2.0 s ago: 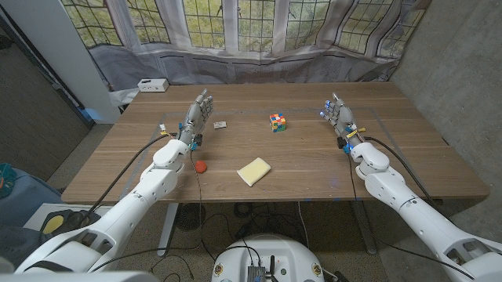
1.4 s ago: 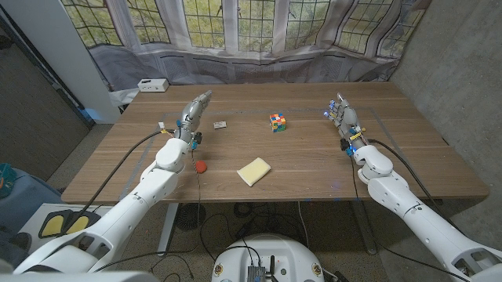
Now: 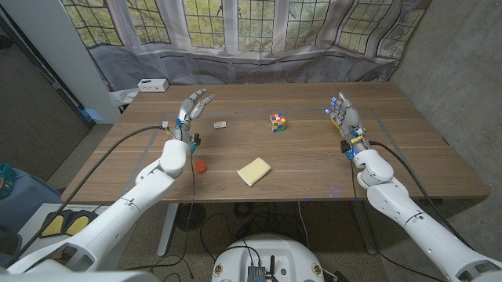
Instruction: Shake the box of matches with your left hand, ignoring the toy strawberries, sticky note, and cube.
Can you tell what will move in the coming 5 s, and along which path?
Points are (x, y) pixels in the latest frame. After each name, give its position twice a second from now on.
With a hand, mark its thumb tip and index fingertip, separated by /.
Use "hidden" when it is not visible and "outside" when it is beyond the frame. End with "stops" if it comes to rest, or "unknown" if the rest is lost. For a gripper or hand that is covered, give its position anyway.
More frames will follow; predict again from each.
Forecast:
left hand: (215, 96)/(206, 89) (214, 97)/(203, 87) (212, 98)/(200, 85) (211, 99)/(198, 84) (212, 102)/(202, 86) (213, 105)/(205, 90) (213, 107)/(206, 93) (211, 111)/(207, 96) (209, 114)/(209, 99) (208, 117)/(210, 103) (211, 120)/(212, 106)

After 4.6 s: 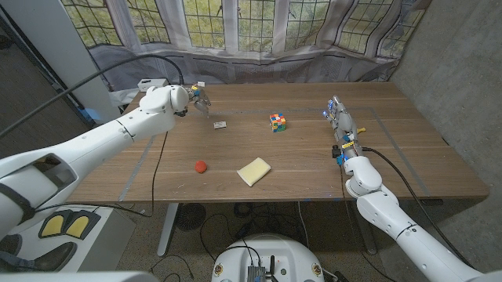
left hand: (208, 118)/(210, 103) (212, 121)/(213, 107) (214, 123)/(214, 109) (216, 126)/(216, 112) (217, 128)/(218, 115) (218, 129)/(219, 117) (219, 129)/(220, 119) stops

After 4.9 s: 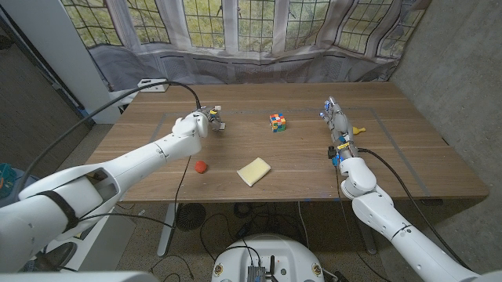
small white matchbox: (220, 126) (220, 127) (219, 125) (219, 121) (216, 114) (215, 106) (212, 96) (209, 85) (181, 76) (128, 81) (132, 67)
left hand: (217, 129)/(220, 122) (217, 131)/(220, 123) (217, 128)/(219, 121) (216, 125)/(219, 117) (214, 118)/(217, 110) (213, 110)/(215, 102) (210, 100)/(212, 91) (206, 89)/(208, 79) (181, 83)/(179, 72) (136, 87)/(125, 80) (139, 75)/(128, 66)

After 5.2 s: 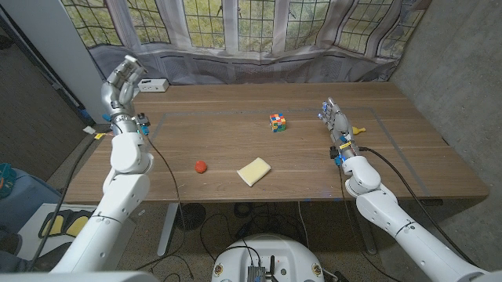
small white matchbox: (133, 62) (203, 58) (249, 84) (243, 80) (225, 69) (191, 55) (148, 64) (132, 70) (123, 74) (179, 53) (228, 61)
left hand: (140, 70)/(129, 60) (205, 65)/(200, 53) (246, 89)/(249, 78) (240, 85)/(243, 72) (223, 75)/(223, 61) (191, 63)/(186, 49) (153, 72)/(144, 61) (139, 77)/(128, 68) (130, 81)/(118, 73) (182, 62)/(174, 49) (226, 69)/(224, 54)
right hand: (319, 116)/(329, 98) (324, 117)/(335, 100) (326, 118)/(339, 100) (326, 117)/(339, 100) (325, 116)/(338, 99) (322, 114)/(334, 97) (318, 112)/(330, 94) (318, 111)/(330, 94) (319, 110)/(332, 93) (325, 111)/(338, 94) (328, 112)/(342, 95)

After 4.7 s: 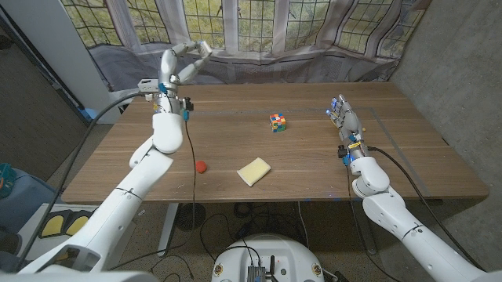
small white matchbox: (205, 49) (243, 69) (245, 75) (236, 78) (228, 80) (221, 82) (215, 84) (210, 89) (207, 94) (205, 100) (204, 106)
left hand: (205, 59)/(199, 44) (241, 75)/(240, 61) (241, 81)/(244, 67) (233, 83)/(236, 70) (224, 86)/(228, 72) (217, 88)/(221, 75) (211, 90)/(215, 78) (207, 93)/(210, 82) (204, 98)/(207, 88) (203, 104)/(205, 94) (202, 110)/(204, 101)

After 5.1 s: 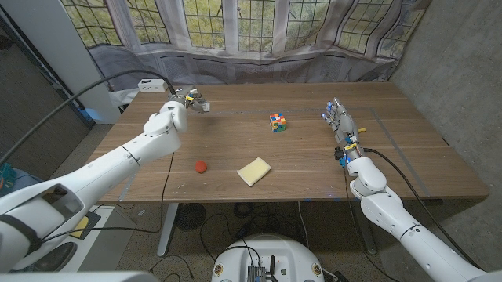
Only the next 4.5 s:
small white matchbox: (204, 107) (203, 113) (203, 119) (204, 124) (205, 127) stops
left hand: (202, 111)/(204, 102) (201, 117)/(204, 108) (200, 123)/(204, 114) (201, 128)/(205, 119) (201, 131)/(205, 122) (202, 132)/(205, 123) (202, 131)/(206, 122) (203, 131)/(206, 123) (207, 131)/(207, 123) (210, 131)/(209, 122)

